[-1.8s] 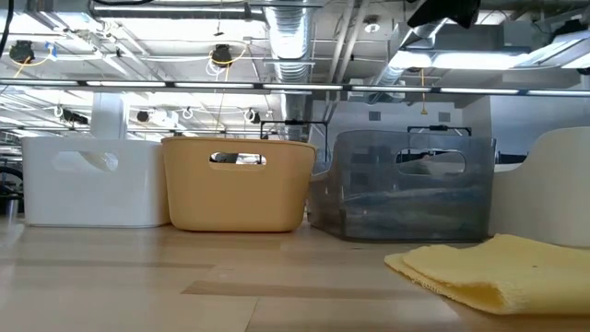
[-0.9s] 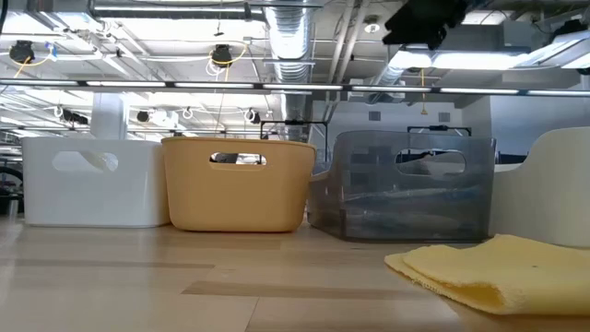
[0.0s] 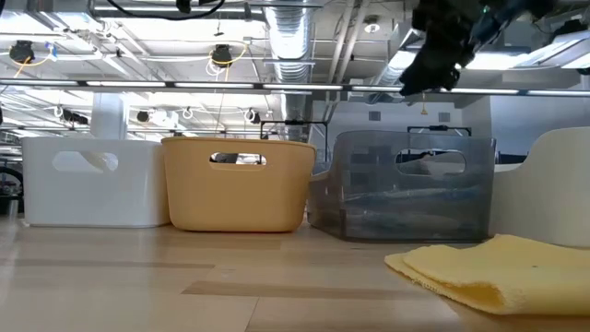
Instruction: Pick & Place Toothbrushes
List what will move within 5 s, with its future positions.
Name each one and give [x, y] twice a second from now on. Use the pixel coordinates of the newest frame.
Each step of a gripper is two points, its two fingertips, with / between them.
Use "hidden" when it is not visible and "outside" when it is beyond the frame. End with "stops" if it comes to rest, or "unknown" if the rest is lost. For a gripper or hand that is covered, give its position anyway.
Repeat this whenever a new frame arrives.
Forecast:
robot's left gripper: outside outside [250, 3]/[250, 2] [250, 6]/[251, 5] [256, 12]/[257, 11] stops
robot's right gripper: [399, 84]/[400, 95] [401, 97]/[403, 107] [384, 76]/[386, 86] [391, 85]/[393, 95] [433, 129]/[440, 131] [450, 134]/[456, 134] [440, 132]/[446, 132] [364, 130]/[368, 133] [309, 156]/[312, 161] [293, 163]/[296, 167] [316, 184]/[319, 185]

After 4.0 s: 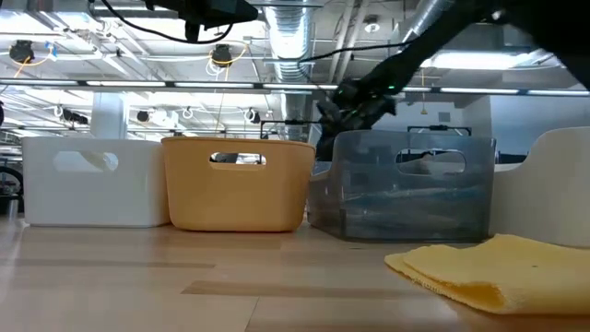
robot's left gripper: [255, 16]/[256, 15] [256, 14]/[257, 13] [256, 13]/[257, 12] [256, 13]/[257, 11] [254, 9]/[255, 8] [254, 10]/[255, 8] [254, 10]/[255, 8] [254, 7]/[254, 6] [254, 4]/[255, 3] [254, 4]/[255, 3] [249, 6]/[250, 5]
robot's right gripper: [309, 156]/[312, 161] [293, 163]/[296, 167] [316, 184]/[319, 185] [314, 187]/[318, 188] [318, 202]/[323, 202] [323, 201]/[329, 202] [333, 212]/[338, 213] [337, 212]/[338, 212] [342, 191]/[342, 191] [351, 191]/[351, 191] [356, 190]/[358, 191]

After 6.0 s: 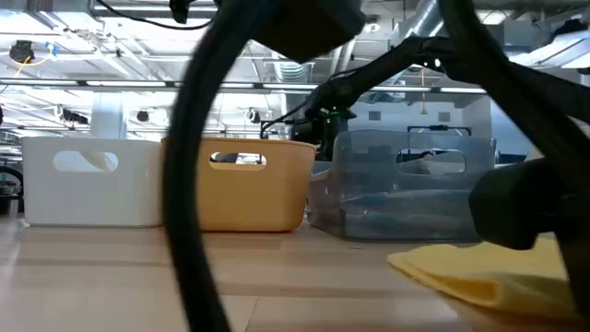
wrapped toothbrush: hidden hidden hidden [339, 48] [402, 56] [459, 47] hidden hidden hidden hidden hidden
robot's right gripper: [342, 216]/[343, 215] [344, 217]/[344, 217] [356, 178]/[356, 178] [361, 86]/[361, 87] [414, 55]/[414, 55] [515, 64]/[515, 64] [486, 27]/[485, 28] outside outside outside outside

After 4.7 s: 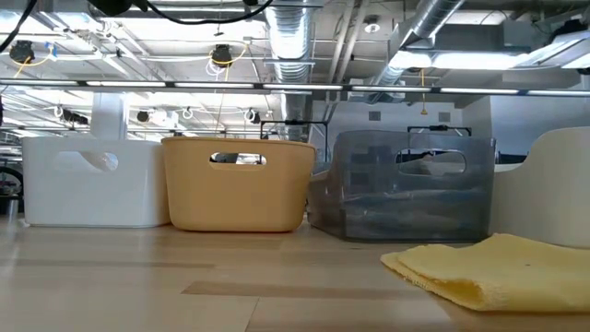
robot's left gripper: outside outside outside outside outside outside outside [295, 24]/[295, 27] [306, 12]/[306, 14] [307, 21]/[307, 23] [310, 20]/[309, 22]
robot's right gripper: outside outside outside outside [382, 23]/[370, 25] [391, 10]/[391, 28] outside/[381, 31] outside/[358, 7] outside outside/[355, 43] outside/[339, 31]

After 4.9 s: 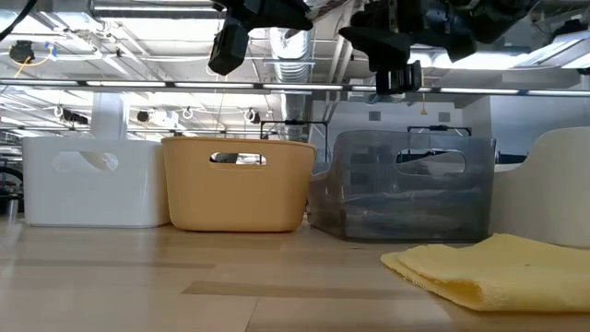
wrapped toothbrush: [317, 14] [326, 17] [328, 14] [328, 12] [327, 10] [327, 10] [328, 9] [329, 8] [331, 5] [332, 3] [377, 16]
robot's left gripper: [308, 21]/[308, 22] [314, 28]/[313, 29] [318, 25]/[318, 27] [319, 22]/[318, 24] [319, 21]/[319, 23] [321, 19]/[321, 21] [321, 19]/[321, 20] [322, 18]/[322, 20] [324, 16]/[324, 18] [325, 6]/[325, 24] outside/[323, 15]
robot's right gripper: outside/[339, 30] outside/[338, 32] outside/[336, 19] outside/[334, 8] outside/[335, 9] outside/[335, 9] outside/[335, 9] outside/[335, 8] outside outside [335, 6]/[335, 7]

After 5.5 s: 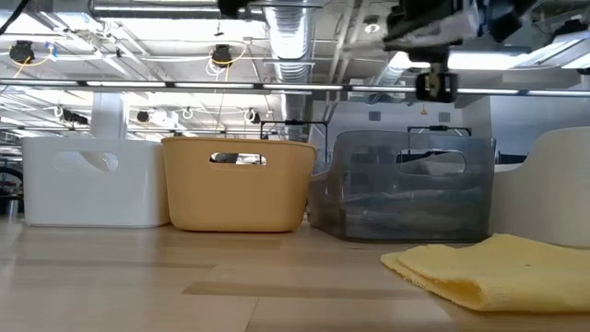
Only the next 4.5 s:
wrapped toothbrush: [433, 32] [490, 106] [544, 162] hidden hidden hidden hidden hidden hidden hidden
robot's left gripper: outside outside outside outside outside outside outside outside [270, 0]/outside outside
robot's right gripper: [384, 45]/[384, 46] [487, 117]/[487, 118] [546, 170]/[546, 171] [524, 187]/[525, 187] [517, 182]/[522, 188] [459, 105]/[461, 124] [332, 5]/[330, 21] outside [390, 43]/[391, 56] [388, 37]/[388, 51]

